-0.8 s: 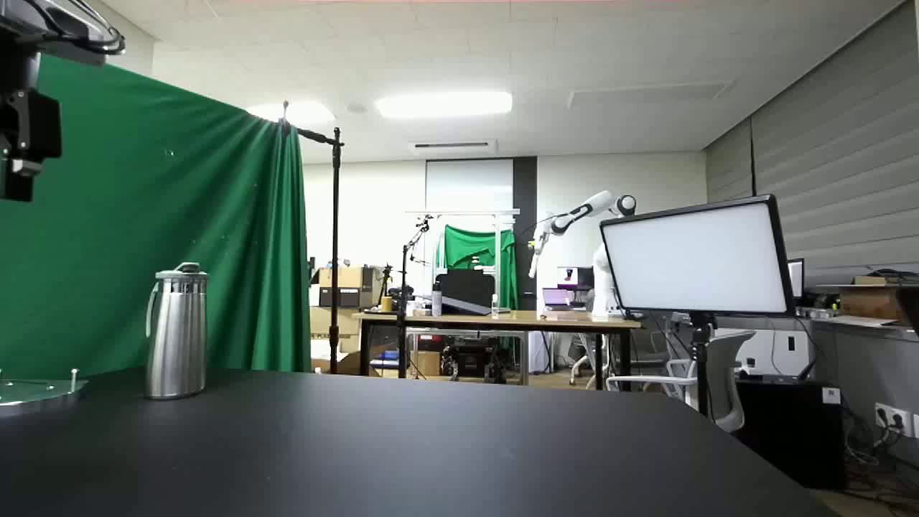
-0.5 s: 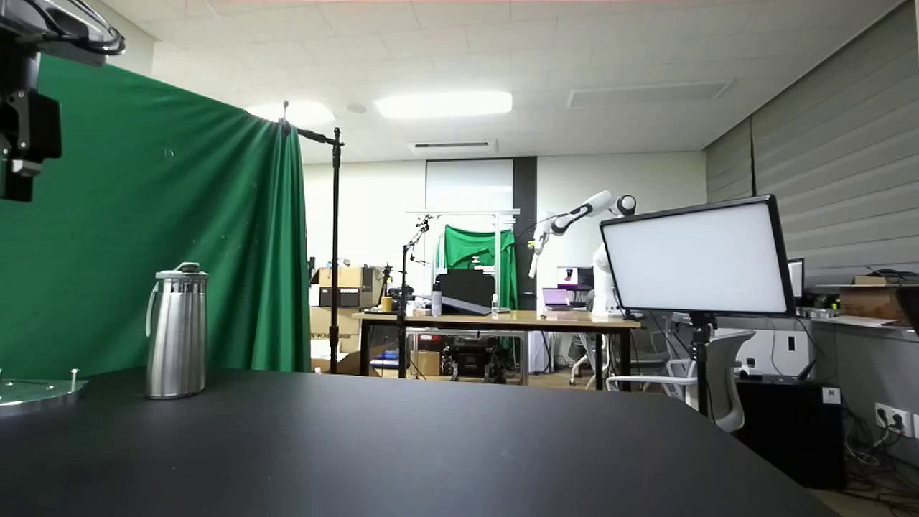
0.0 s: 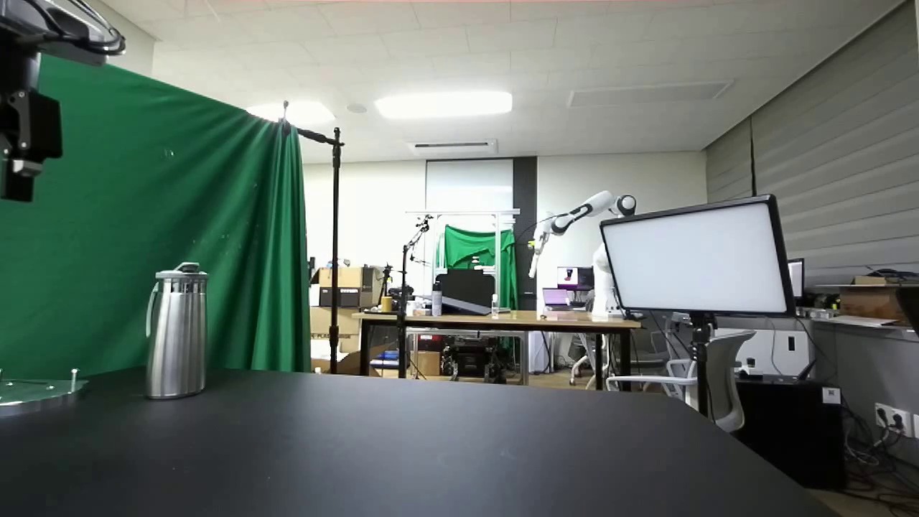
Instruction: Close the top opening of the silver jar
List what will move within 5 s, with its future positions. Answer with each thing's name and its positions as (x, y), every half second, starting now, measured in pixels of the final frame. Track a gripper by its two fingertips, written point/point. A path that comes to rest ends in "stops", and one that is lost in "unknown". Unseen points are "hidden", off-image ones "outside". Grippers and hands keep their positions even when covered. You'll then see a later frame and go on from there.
black robot gripper: (0, 195)/(19, 200) (61, 192)/(102, 196) (134, 194)/(166, 196) (181, 202)/(192, 202) (191, 208)/(197, 208) (191, 212)/(197, 212) (192, 223)/(197, 223) (192, 236)/(198, 236) (193, 247)/(198, 247) (195, 263)/(201, 263) (196, 269)/(202, 269)

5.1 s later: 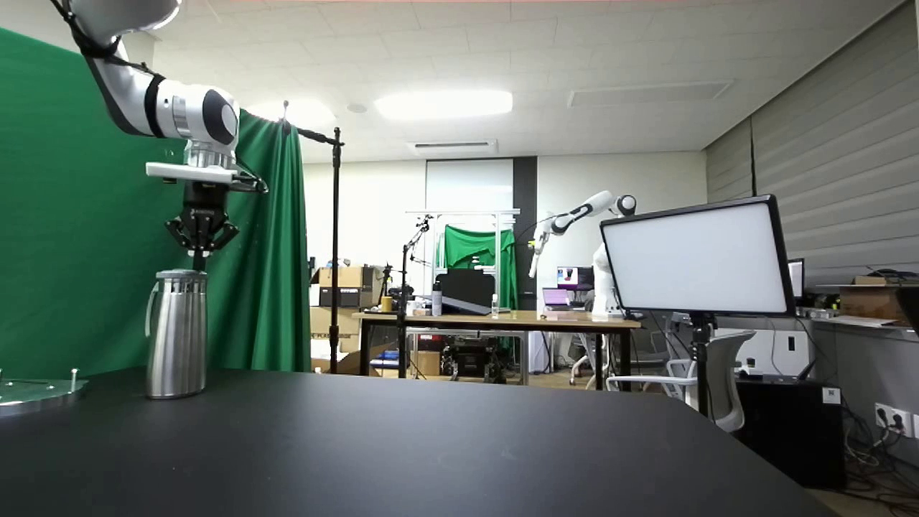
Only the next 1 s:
black robot gripper: (197, 270)/(202, 270) (195, 247)/(206, 247) (182, 225)/(213, 228)

